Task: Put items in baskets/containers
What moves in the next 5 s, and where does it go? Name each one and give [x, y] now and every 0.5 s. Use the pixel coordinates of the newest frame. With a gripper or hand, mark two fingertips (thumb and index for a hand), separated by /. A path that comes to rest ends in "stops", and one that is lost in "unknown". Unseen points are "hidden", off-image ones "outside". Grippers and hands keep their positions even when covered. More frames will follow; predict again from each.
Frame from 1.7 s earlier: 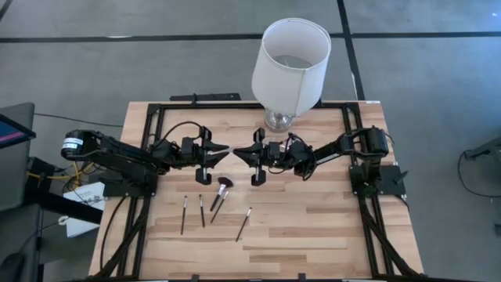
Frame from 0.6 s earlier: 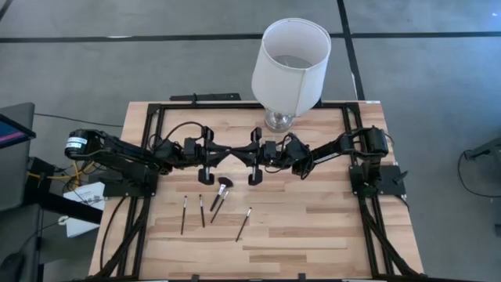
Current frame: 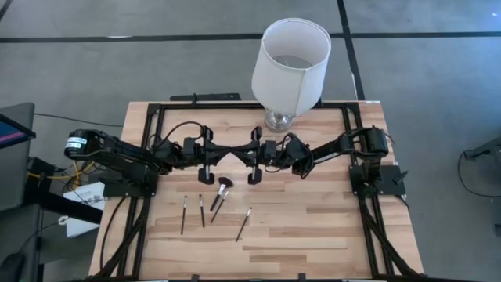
slim black makeup brush: [239, 151] [240, 146] [256, 140] [260, 141] stops
long thin makeup brush: [243, 225] [243, 225] [243, 225] [243, 225] [243, 225] [243, 225] [243, 225] [243, 225] [242, 224] [242, 204] [240, 197]
robot's left gripper: [231, 148]/[231, 148] [232, 142]/[232, 142] [250, 135]/[250, 135] [259, 133]/[259, 134] [255, 127]/[257, 131] [226, 139]/[227, 146] [214, 140]/[215, 147] [214, 141]/[215, 147] [214, 141]/[215, 148] [226, 191]/[227, 196] [236, 193]/[236, 199]
robot's right gripper: [231, 152]/[231, 150] [235, 149]/[236, 144] [252, 152]/[252, 146] [263, 170]/[262, 163] [257, 177]/[256, 170] [257, 184]/[257, 178] [250, 219]/[244, 208] [246, 227]/[239, 220] [248, 223]/[245, 221] [241, 207]/[241, 206] [241, 198]/[241, 198]

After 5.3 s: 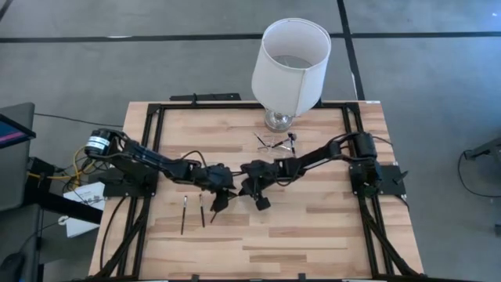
long thin makeup brush: [239, 195] [236, 193] [236, 193] [236, 193] [235, 192] [235, 190] [237, 182] [242, 168] [245, 163] stops
human hand: outside outside outside outside outside outside [478, 228]/[474, 225] [475, 213]/[472, 209] [470, 191]/[467, 185] [468, 182]/[465, 176] [468, 183]/[464, 178]
robot's left gripper: [236, 190]/[236, 196] [236, 189]/[236, 195] [235, 193]/[235, 198] [235, 195]/[235, 195] [235, 193]/[235, 197] [235, 193]/[235, 193] [238, 183]/[238, 183] [250, 167]/[250, 168] stops
robot's right gripper: [239, 195]/[239, 195] [237, 193]/[237, 193] [237, 192]/[236, 192] [236, 192]/[236, 192] [235, 192]/[235, 191] [235, 191]/[235, 191] [242, 178]/[241, 173] [275, 181]/[274, 173] [260, 163]/[261, 156] [250, 167]/[250, 160] [249, 162]/[249, 161]

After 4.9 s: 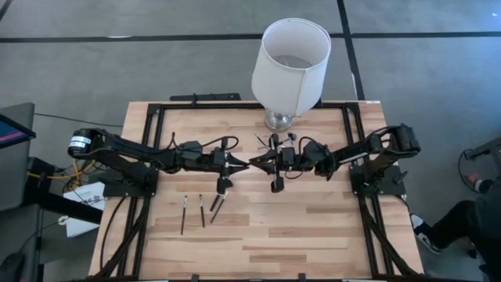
long thin makeup brush: [246, 164] [247, 159] [273, 146] [268, 140] stops
fan makeup brush: [220, 193] [220, 193] [220, 193] [220, 193] [220, 193] [220, 193] [220, 193] [219, 191] [218, 188] [221, 173] [225, 157]
robot's left gripper: [249, 165]/[249, 166] [249, 156]/[249, 162] [248, 154]/[249, 160] [248, 154]/[249, 160] [234, 160]/[236, 164] [226, 184]/[228, 188] [226, 182]/[228, 186] [220, 189]/[222, 193] [217, 183]/[219, 186] [222, 169]/[224, 171] [227, 154]/[228, 156]
robot's right gripper: [249, 163]/[249, 162] [250, 153]/[250, 152] [276, 135]/[276, 135] [272, 136]/[274, 135] [272, 140]/[274, 137] [270, 141]/[272, 138] [270, 139]/[272, 135] [270, 139]/[272, 135] [270, 138]/[272, 135] [264, 151]/[265, 147] [246, 171]/[247, 165]

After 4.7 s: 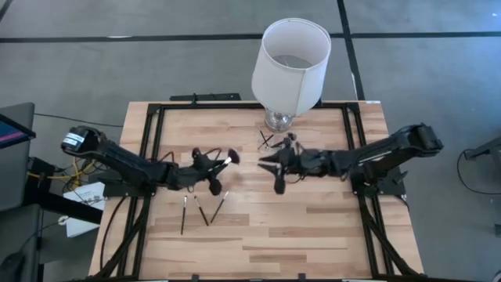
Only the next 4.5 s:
fan makeup brush: [224, 164] [225, 153] [227, 154] [228, 154] [240, 152] [251, 150] [286, 145] [296, 142] [294, 140] [292, 136]
robot's left gripper: [226, 162]/[227, 164] [228, 151]/[229, 153] [229, 152]/[230, 154] [231, 154]/[232, 156] [230, 153]/[232, 157] [226, 148]/[228, 152] [223, 148]/[225, 151] [223, 148]/[225, 151] [224, 149]/[226, 153] [226, 153]/[227, 157]
robot's right gripper: [258, 163]/[259, 159] [240, 162]/[244, 156] [234, 148]/[237, 144] [229, 151]/[231, 147] [230, 152]/[230, 151] [248, 148]/[248, 147] [288, 140]/[289, 139] [294, 143]/[294, 142] [294, 133]/[294, 132] [290, 130]/[291, 130]

